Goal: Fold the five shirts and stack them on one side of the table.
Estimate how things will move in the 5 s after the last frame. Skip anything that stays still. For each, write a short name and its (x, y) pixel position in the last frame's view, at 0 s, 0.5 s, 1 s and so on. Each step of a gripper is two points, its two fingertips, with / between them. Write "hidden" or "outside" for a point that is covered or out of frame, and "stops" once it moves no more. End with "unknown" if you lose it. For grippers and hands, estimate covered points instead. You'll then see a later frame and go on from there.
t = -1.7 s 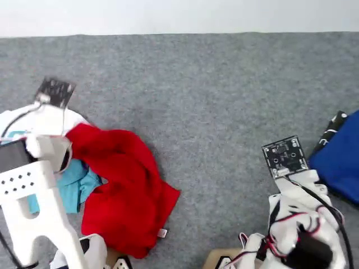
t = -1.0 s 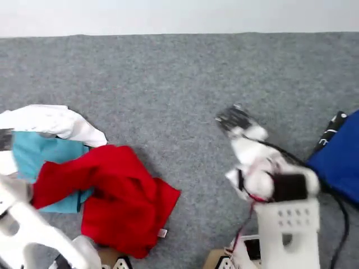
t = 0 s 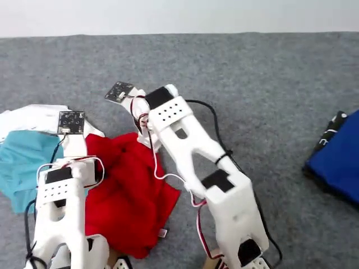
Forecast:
red t-shirt: (127, 194) (135, 185) (144, 175) (150, 168) (146, 175) (143, 182) stops
left gripper: (85, 157)/(89, 157) (91, 139)/(94, 140) (96, 122)/(100, 123) (98, 113)/(102, 114) (84, 140)/(88, 142) (71, 168)/(73, 170) (65, 179)/(68, 181) (66, 180)/(68, 182) (71, 180)/(73, 183) (73, 180)/(76, 183) (77, 179)/(79, 181)
right gripper: (141, 141)/(149, 132) (157, 125)/(163, 119) (174, 110)/(178, 106) (186, 102)/(189, 99) (179, 122)/(184, 116) (171, 143)/(180, 133) (169, 148)/(178, 137) (169, 141)/(178, 133) (178, 143)/(187, 136) (191, 157)/(195, 153) (189, 158)/(192, 155)

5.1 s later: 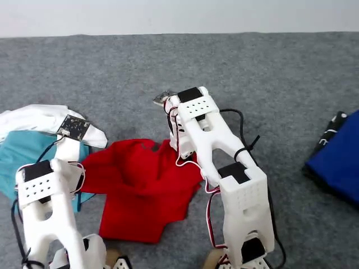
red t-shirt: (142, 185) (149, 175) (156, 165) (151, 155) (144, 145) (152, 150) (162, 159) (173, 168) (178, 147) (183, 124) (186, 108)
left gripper: (77, 178)/(80, 180) (88, 132)/(92, 134) (99, 85)/(103, 87) (61, 78)/(64, 80) (10, 81)/(13, 82) (35, 81)/(38, 83) (79, 81)/(82, 83) (123, 81)/(127, 82) (118, 59)/(121, 61) (116, 38)/(119, 39) (119, 16)/(122, 17)
right gripper: (188, 158)/(192, 155) (210, 136)/(213, 134) (231, 115)/(235, 112) (276, 116)/(280, 116) (327, 124)/(332, 125) (314, 121)/(318, 122) (284, 116)/(287, 115) (254, 111)/(257, 109) (254, 76)/(257, 74) (252, 53)/(255, 51) (252, 43)/(256, 42)

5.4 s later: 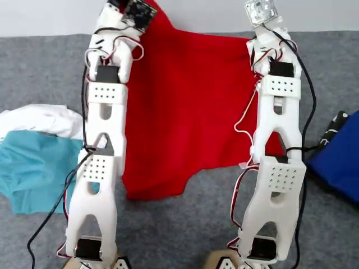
red t-shirt: (188, 100) (190, 98) (191, 107) (191, 119) (191, 129) (192, 138) (195, 143) (196, 144) stops
left gripper: (123, 2)/(127, 3) (135, 1)/(138, 2) (143, 17)/(147, 18) (143, 49)/(146, 51) (141, 84)/(144, 86) (135, 115)/(138, 117) (127, 141)/(130, 143) (123, 148)/(128, 152) (114, 139)/(123, 150) (99, 126)/(110, 134) (111, 127)/(125, 134)
right gripper: (256, 40)/(259, 39) (260, 40)/(264, 39) (260, 53)/(264, 51) (259, 75)/(263, 74) (259, 100)/(262, 98) (270, 113)/(273, 111) (282, 119)/(284, 117) (286, 120)/(290, 117) (291, 114)/(303, 107) (301, 107)/(315, 101) (289, 147)/(304, 141)

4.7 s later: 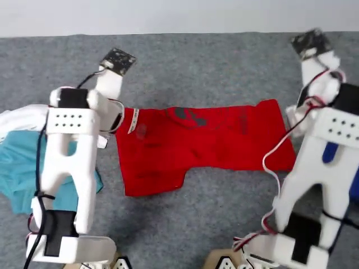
left gripper: (104, 124)/(117, 132) (116, 129)/(130, 136) (123, 132)/(132, 136) (124, 131)/(128, 133) (117, 126)/(121, 128) (112, 126)/(124, 130) (114, 113)/(127, 116) (109, 114)/(122, 117) (80, 115)/(93, 115) (53, 119)/(66, 116) (48, 120)/(61, 117)
right gripper: (296, 124)/(310, 118) (284, 163)/(300, 156) (280, 177)/(295, 171) (278, 186)/(293, 180) (277, 186)/(293, 180) (277, 186)/(292, 180) (283, 173)/(299, 170) (280, 159)/(296, 159) (271, 156)/(285, 157) (262, 161)/(276, 164) (264, 160)/(274, 163)

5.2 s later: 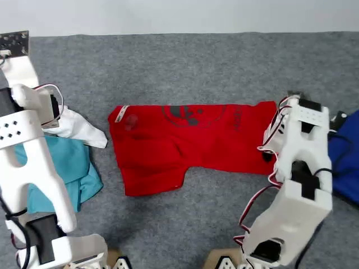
right gripper: (266, 159)/(275, 162) (267, 156)/(271, 157) (266, 131)/(270, 132) (269, 132)/(273, 133) (272, 133)/(276, 134) (274, 136)/(278, 137) (274, 138)/(281, 140) (267, 116)/(279, 117) (261, 110)/(273, 110) (256, 108)/(267, 108) (250, 106)/(261, 105)

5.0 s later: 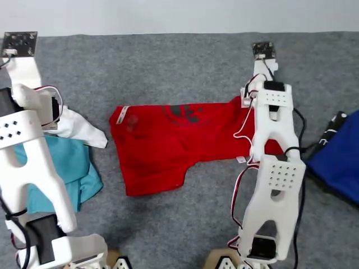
left gripper: (48, 120)/(61, 118) (48, 120)/(61, 119) (48, 120)/(61, 119) (56, 125)/(69, 125) (80, 121)/(93, 122) (120, 115)/(133, 119) (136, 115)/(149, 119) (130, 113)/(143, 117) (125, 110)/(136, 114) (132, 109)/(144, 114) (140, 108)/(152, 113)
right gripper: (250, 106)/(261, 105) (243, 94)/(256, 92) (231, 112)/(242, 109) (236, 105)/(247, 103) (248, 108)/(259, 106) (252, 111)/(263, 108) (255, 108)/(266, 106) (261, 110)/(272, 107) (267, 111)/(278, 109) (259, 105)/(270, 102) (250, 99)/(262, 96)

